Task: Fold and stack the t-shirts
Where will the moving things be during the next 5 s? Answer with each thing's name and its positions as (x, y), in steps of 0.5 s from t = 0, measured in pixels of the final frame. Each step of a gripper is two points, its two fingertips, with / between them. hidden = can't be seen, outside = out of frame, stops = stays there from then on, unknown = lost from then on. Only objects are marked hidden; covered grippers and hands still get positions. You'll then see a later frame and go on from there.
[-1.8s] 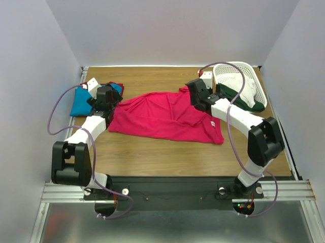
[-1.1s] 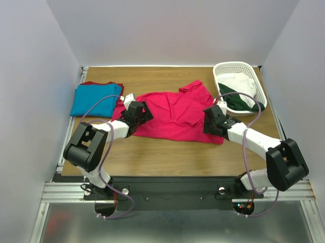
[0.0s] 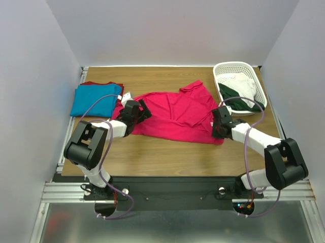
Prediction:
robot's left gripper: (136, 118)/(149, 112) (135, 120)/(149, 113) (137, 118)/(151, 112) (156, 120)/(170, 115) (147, 119)/(160, 113) (146, 119)/(159, 113) (146, 119)/(159, 113) (144, 118)/(157, 112) (143, 118)/(156, 112) (143, 118)/(156, 112) (156, 117)/(170, 114)
robot's right gripper: (216, 135)/(216, 135) (223, 128)/(223, 128) (215, 129)/(232, 131) (215, 129)/(231, 134) (213, 135)/(227, 139) (214, 139)/(223, 141) (214, 141)/(219, 142) (217, 140)/(217, 140) (222, 133)/(222, 133) (218, 128)/(232, 131) (203, 123)/(214, 125)

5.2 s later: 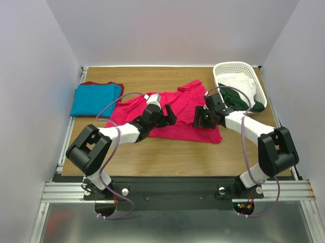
robot's left gripper: (162, 120)/(176, 117) (164, 127)/(178, 125) (165, 127)/(179, 125) (166, 128)/(179, 125) (166, 128)/(179, 125) (165, 129)/(179, 126) (165, 129)/(179, 126) (166, 129)/(179, 126) (165, 129)/(179, 127) (136, 123)/(150, 118) (126, 128)/(140, 122)
robot's right gripper: (193, 126)/(203, 127) (185, 123)/(193, 124) (183, 121)/(189, 121) (178, 109)/(188, 109) (185, 107)/(193, 107) (185, 116)/(192, 115) (185, 115)/(186, 115) (178, 110)/(188, 108) (189, 112)/(201, 111) (197, 135)/(210, 136) (201, 135)/(216, 138)

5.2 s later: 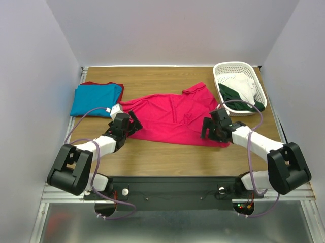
pink t-shirt: (175, 118) (175, 118) (175, 118) (175, 126) (176, 134) (177, 142) stops
robot's left gripper: (127, 130)/(140, 123) (130, 122)/(143, 114) (136, 124)/(150, 118) (143, 133)/(157, 127) (146, 142)/(160, 137) (139, 146)/(154, 139) (146, 138)/(161, 133) (138, 137)/(152, 131) (133, 122)/(148, 115) (117, 114)/(128, 108) (119, 114)/(128, 109)
robot's right gripper: (202, 136)/(217, 139) (194, 121)/(209, 123) (187, 126)/(202, 126) (187, 133)/(202, 134) (187, 144)/(202, 144) (191, 147)/(208, 148) (190, 147)/(207, 147) (190, 146)/(207, 146) (190, 145)/(207, 145) (186, 139)/(203, 137) (188, 142)/(204, 140)

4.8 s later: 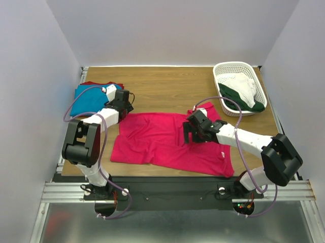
robot's left gripper: (118, 114)/(128, 108) (120, 115)/(129, 109) (121, 114)/(126, 111) (120, 116)/(126, 112) (122, 115)/(122, 115) stops
robot's right gripper: (187, 140)/(203, 139) (188, 141)/(204, 139) (189, 143)/(205, 141) (189, 143)/(205, 141) (189, 141)/(205, 139) (187, 117)/(204, 117) (200, 108)/(215, 110) (202, 104)/(214, 107) (203, 103)/(210, 105) (203, 102)/(213, 105) (207, 102)/(214, 103)

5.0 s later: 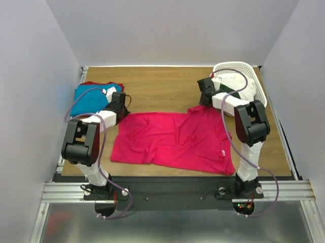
pink t-shirt: (177, 141) (177, 141) (176, 141) (175, 143) (174, 145) (174, 147) stops
robot's left gripper: (123, 113)/(123, 113) (123, 114)/(123, 114) (122, 113)/(122, 113) (120, 109)/(120, 109) (117, 112)/(117, 112) (113, 116)/(113, 116) (114, 119)/(114, 119) (111, 130)/(115, 126) (119, 126)/(132, 118) (146, 126)/(160, 121) (148, 123)/(161, 118)
robot's right gripper: (207, 102)/(214, 103) (209, 103)/(210, 103) (212, 106)/(213, 106) (212, 117)/(212, 117) (211, 129)/(212, 129) (213, 136)/(213, 136) (214, 141)/(215, 141) (208, 145)/(219, 146) (204, 144)/(220, 144) (210, 132)/(225, 135) (217, 130)/(227, 133)

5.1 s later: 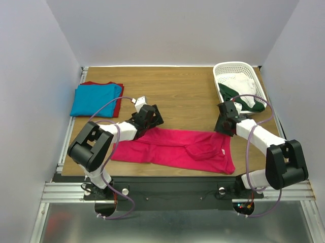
robot's left gripper: (147, 123)/(161, 118) (146, 122)/(160, 116) (152, 130)/(165, 124) (144, 130)/(157, 123) (142, 129)/(155, 122) (142, 129)/(155, 122) (142, 129)/(155, 122) (142, 128)/(155, 121) (142, 128)/(155, 121) (142, 127)/(155, 121) (147, 124)/(162, 119)
robot's right gripper: (219, 130)/(226, 133) (223, 133)/(224, 133) (224, 133)/(224, 133) (226, 131)/(226, 131) (228, 129)/(233, 131) (227, 125)/(239, 131) (224, 125)/(234, 130) (227, 127)/(228, 127) (231, 127)/(231, 127) (230, 121)/(244, 130) (222, 126)/(233, 132)

